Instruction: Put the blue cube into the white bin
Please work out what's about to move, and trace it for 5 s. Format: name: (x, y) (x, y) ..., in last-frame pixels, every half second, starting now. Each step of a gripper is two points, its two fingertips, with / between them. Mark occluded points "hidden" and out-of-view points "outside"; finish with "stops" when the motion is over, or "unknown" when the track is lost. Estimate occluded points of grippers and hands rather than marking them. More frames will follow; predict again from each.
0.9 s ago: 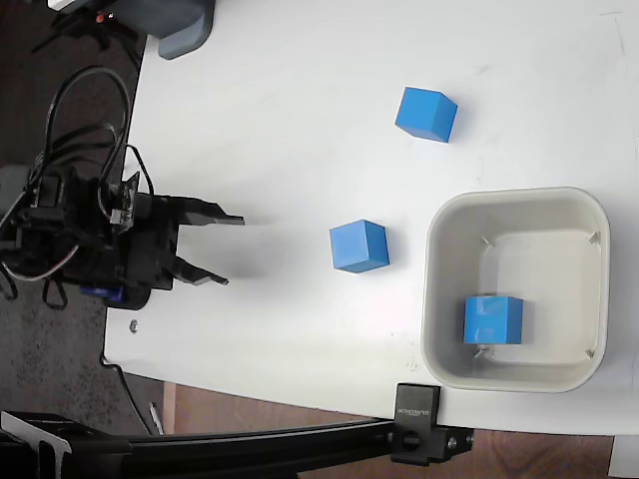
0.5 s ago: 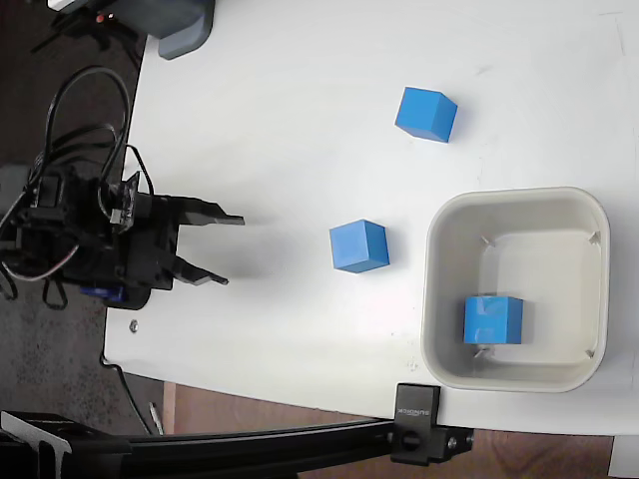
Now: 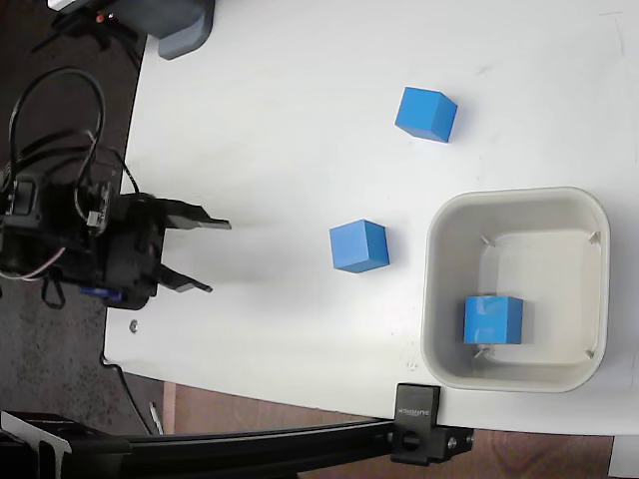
blue cube: (359, 245) (359, 245) (359, 245) (359, 245) (359, 245) (359, 245) (359, 245) (359, 245) (359, 246) (383, 249) (433, 256)
black gripper: (231, 226)/(212, 289) (257, 225)/(246, 295) (297, 196)/(298, 266) (327, 203)/(329, 271) (344, 209)/(346, 277) (351, 207)/(353, 274) (356, 206)/(359, 271) (361, 209)/(365, 271) (364, 219)/(369, 268) (387, 220)/(393, 277) (436, 223)/(444, 288)

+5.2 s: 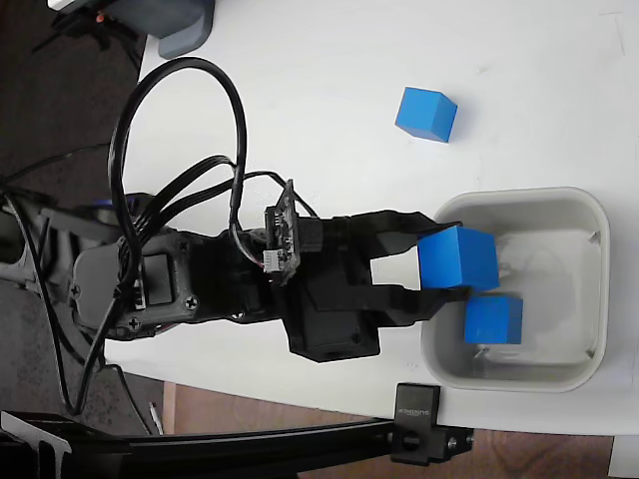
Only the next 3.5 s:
blue cube: (458, 260) (565, 296) (565, 318) stops
blue cube: (493, 319) (508, 327) stops
black gripper: (461, 227)/(470, 292) (390, 213)/(387, 298) (264, 198)/(256, 269) (239, 208)/(226, 271) (244, 218)/(229, 279) stops

